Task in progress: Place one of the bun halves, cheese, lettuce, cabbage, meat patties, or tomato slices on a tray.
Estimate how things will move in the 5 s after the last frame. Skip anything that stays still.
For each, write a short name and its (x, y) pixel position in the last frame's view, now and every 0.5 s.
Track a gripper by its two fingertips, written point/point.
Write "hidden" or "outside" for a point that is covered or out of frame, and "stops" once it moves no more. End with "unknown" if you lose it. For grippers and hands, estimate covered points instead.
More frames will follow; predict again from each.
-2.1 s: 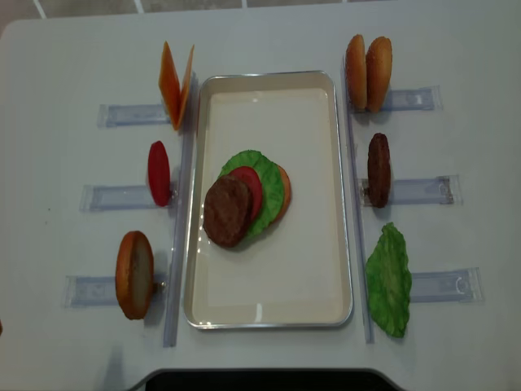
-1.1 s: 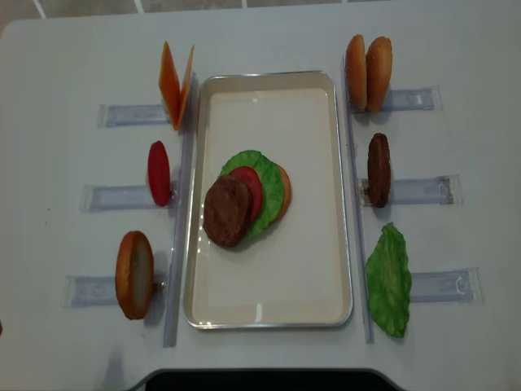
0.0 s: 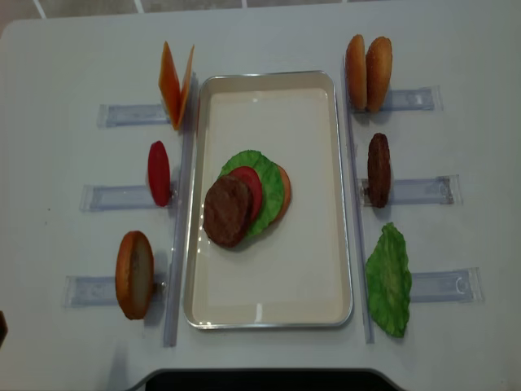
orange cheese slice: (185, 87) (185, 87) (185, 87) (185, 87) (185, 87) (185, 87) (185, 87) (184, 87) (183, 81) (190, 54) (209, 97)
black robot gripper: outside outside (9, 191)/(37, 182) (46, 68)/(88, 64) (107, 28)/(147, 26) (147, 51)/(185, 50) (174, 71)/(209, 71) (174, 83)/(203, 84) (179, 84)/(187, 87) (181, 51)/(191, 56) (202, 94)/(212, 97)

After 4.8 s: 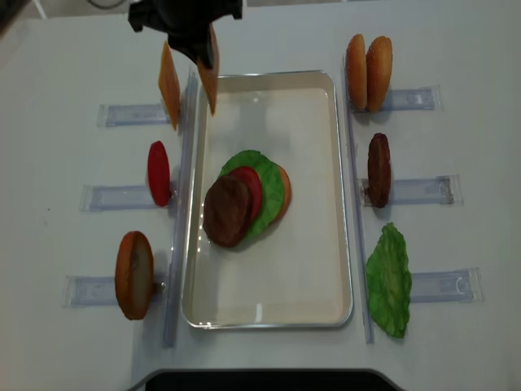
orange cheese slice: (208, 69) (211, 155) (233, 169) (234, 170) (236, 170) (237, 172) (238, 179) (238, 185) (232, 187) stops
black robot gripper: (200, 64)/(211, 68) (204, 157)/(214, 158) (228, 175)/(237, 175) (228, 176)/(237, 176) (228, 176)/(236, 176) (228, 177)/(236, 177) (229, 181)/(238, 181) (230, 185)/(240, 184) (223, 191)/(243, 188) (166, 148)/(196, 147) (109, 105)/(150, 105)

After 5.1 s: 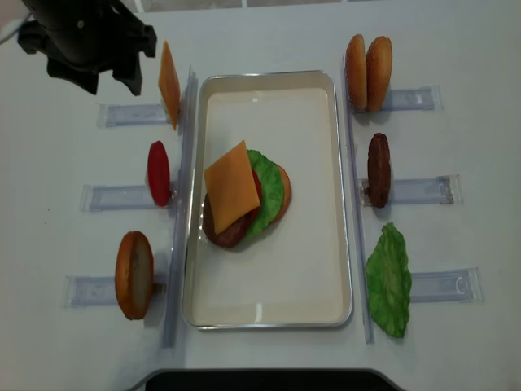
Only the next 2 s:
black robot gripper: (95, 95)/(138, 95) (56, 180)/(94, 180) (16, 265)/(50, 265) (1, 306)/(29, 302) outside

